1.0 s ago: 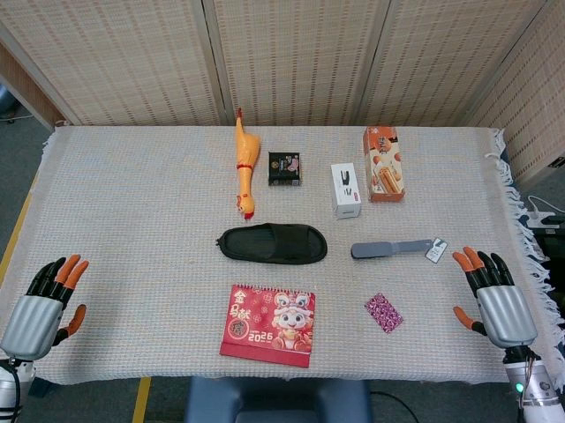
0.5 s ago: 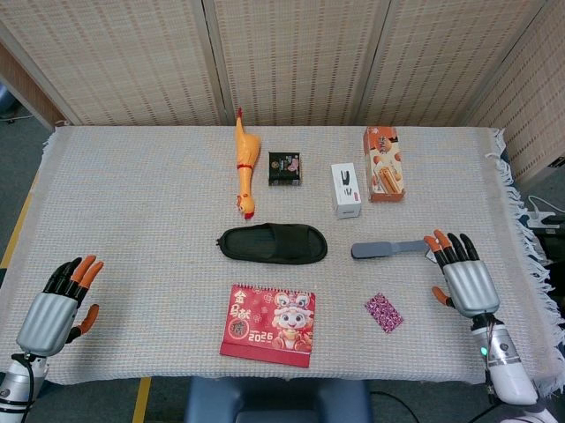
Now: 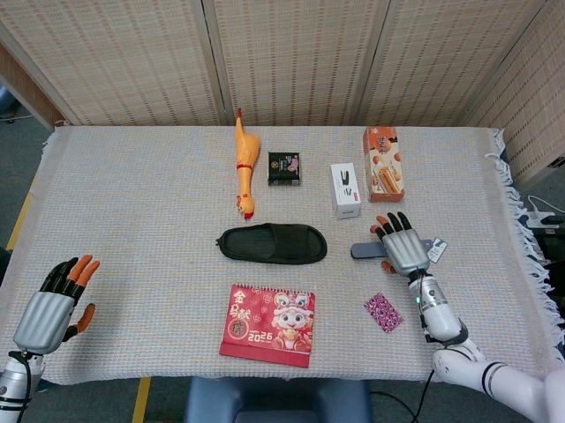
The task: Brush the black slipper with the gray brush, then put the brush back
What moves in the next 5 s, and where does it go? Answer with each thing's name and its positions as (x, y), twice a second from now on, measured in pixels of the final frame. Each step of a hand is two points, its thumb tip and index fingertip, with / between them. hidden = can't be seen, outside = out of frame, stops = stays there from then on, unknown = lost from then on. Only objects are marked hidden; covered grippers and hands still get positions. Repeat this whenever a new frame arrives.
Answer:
gray brush: (392, 249) (392, 248) (390, 246) (389, 237) (367, 239) (332, 242) (314, 240) (323, 238) stops
left robot hand: (93, 305)/(99, 262) (92, 306)/(99, 262) (92, 309)/(100, 265) (94, 309)/(101, 266) (93, 309)/(100, 266) (88, 308)/(94, 264) (84, 309)/(89, 264) stops
right robot hand: (382, 263)/(371, 229) (373, 259)/(367, 235) (370, 255)/(367, 235) (369, 245)/(367, 225) (347, 248)/(344, 229) (312, 253)/(308, 234) (294, 251)/(290, 232) (303, 249)/(298, 230) stops

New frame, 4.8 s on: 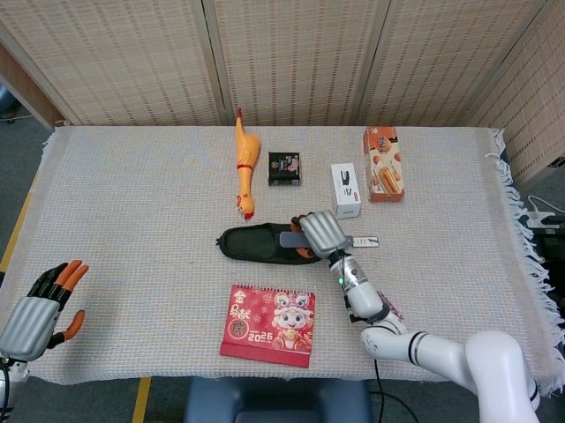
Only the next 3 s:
gray brush: (318, 241) (325, 241) (370, 241) (403, 259) (408, 263) stops
right robot hand: (297, 249)/(293, 229) (304, 250)/(300, 231) (350, 251)/(345, 231) (383, 268)/(377, 248) (392, 271)/(381, 240) (402, 271)/(388, 227) (426, 276)/(418, 227)

